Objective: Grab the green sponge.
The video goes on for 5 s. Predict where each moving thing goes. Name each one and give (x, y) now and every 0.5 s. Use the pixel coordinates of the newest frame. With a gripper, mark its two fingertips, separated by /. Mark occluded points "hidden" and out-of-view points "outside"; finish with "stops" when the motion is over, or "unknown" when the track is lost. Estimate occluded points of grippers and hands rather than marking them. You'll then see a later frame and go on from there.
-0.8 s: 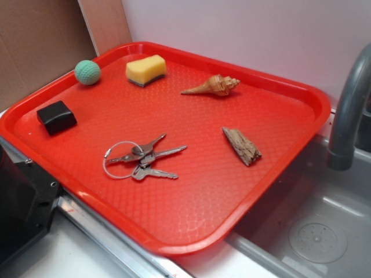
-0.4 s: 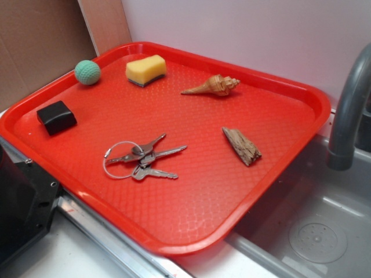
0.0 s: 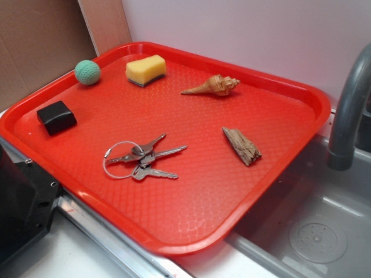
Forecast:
yellow sponge with green pad: (146, 71) (146, 71) (146, 71) (146, 71) (146, 71) (146, 71) (146, 71) (143, 69) (141, 68) (130, 40) (119, 11)
robot's right gripper: outside outside outside outside outside outside (136, 40)/(160, 53) (131, 62)/(154, 77) (136, 69)/(151, 80) (136, 60)/(147, 67) outside

